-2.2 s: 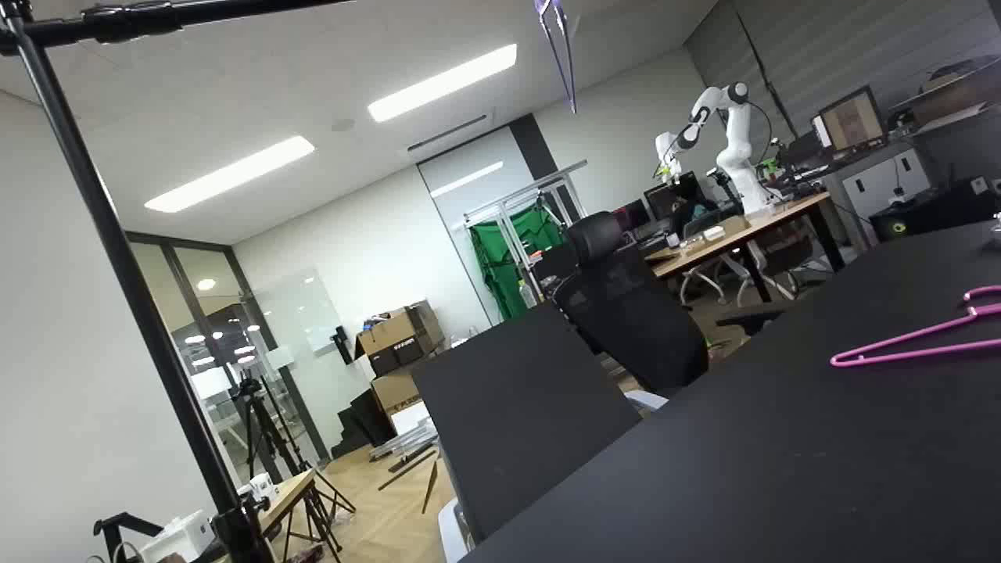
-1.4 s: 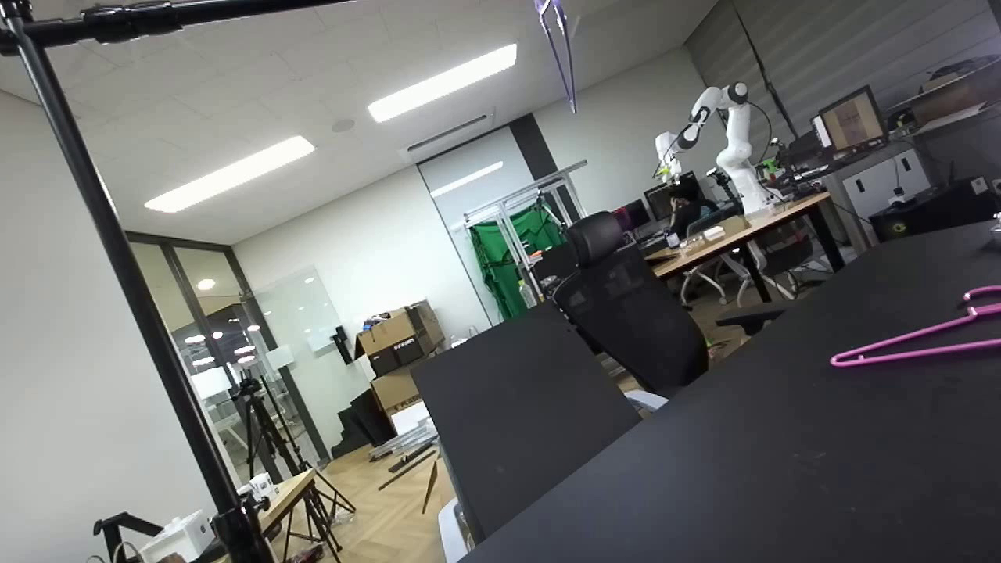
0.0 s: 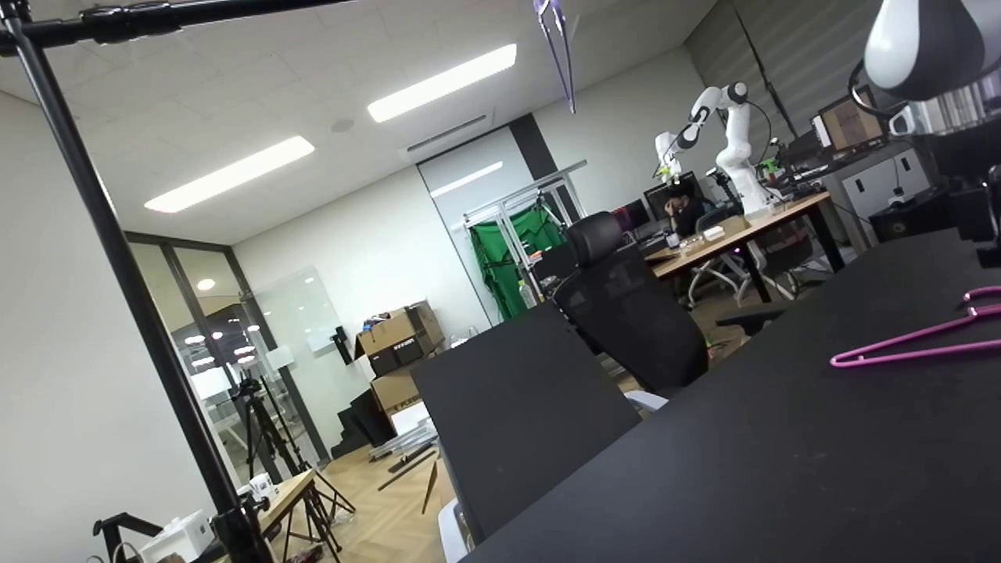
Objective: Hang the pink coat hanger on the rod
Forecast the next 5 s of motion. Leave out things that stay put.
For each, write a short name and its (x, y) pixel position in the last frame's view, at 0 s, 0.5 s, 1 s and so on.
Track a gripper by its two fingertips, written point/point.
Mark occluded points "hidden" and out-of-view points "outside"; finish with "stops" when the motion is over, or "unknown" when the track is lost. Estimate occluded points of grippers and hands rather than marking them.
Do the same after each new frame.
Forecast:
pink coat hanger: (957, 332) (957, 332) (957, 332) (955, 333) (953, 332) (953, 324) (963, 258) (961, 137) (894, 73) (876, 58) (858, 41)
robot gripper: (992, 267)/(999, 277) outside outside outside outside outside (996, 199)/(999, 205) (979, 77)/(986, 81) (915, 25)/(931, 18) (899, 14)/(914, 6) (893, 5)/(906, 0)

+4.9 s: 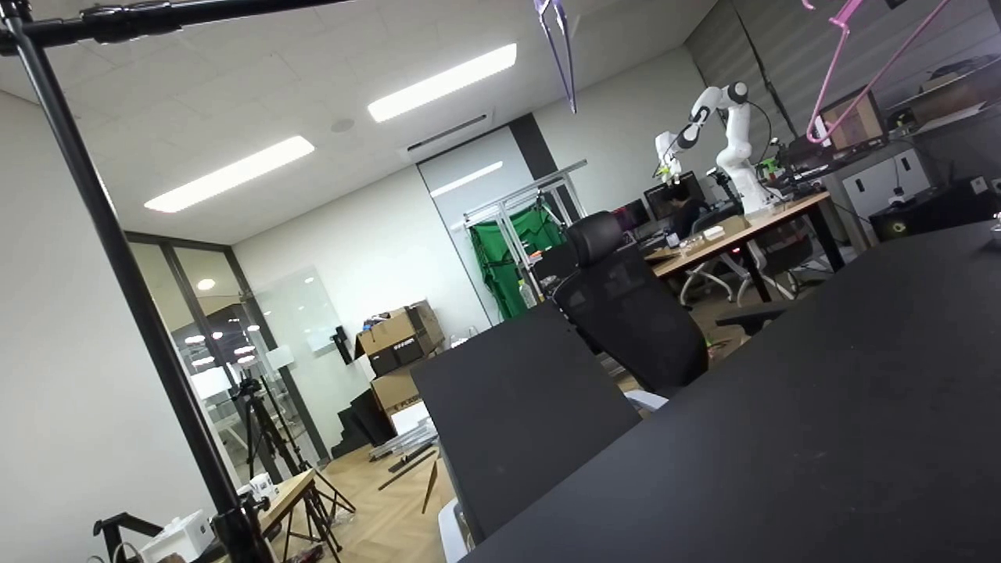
pink coat hanger: (863, 44) (822, 22) (771, 9) (748, 8) (748, 8) (739, 10) (731, 13) (725, 15) (721, 20) (727, 25) (734, 31)

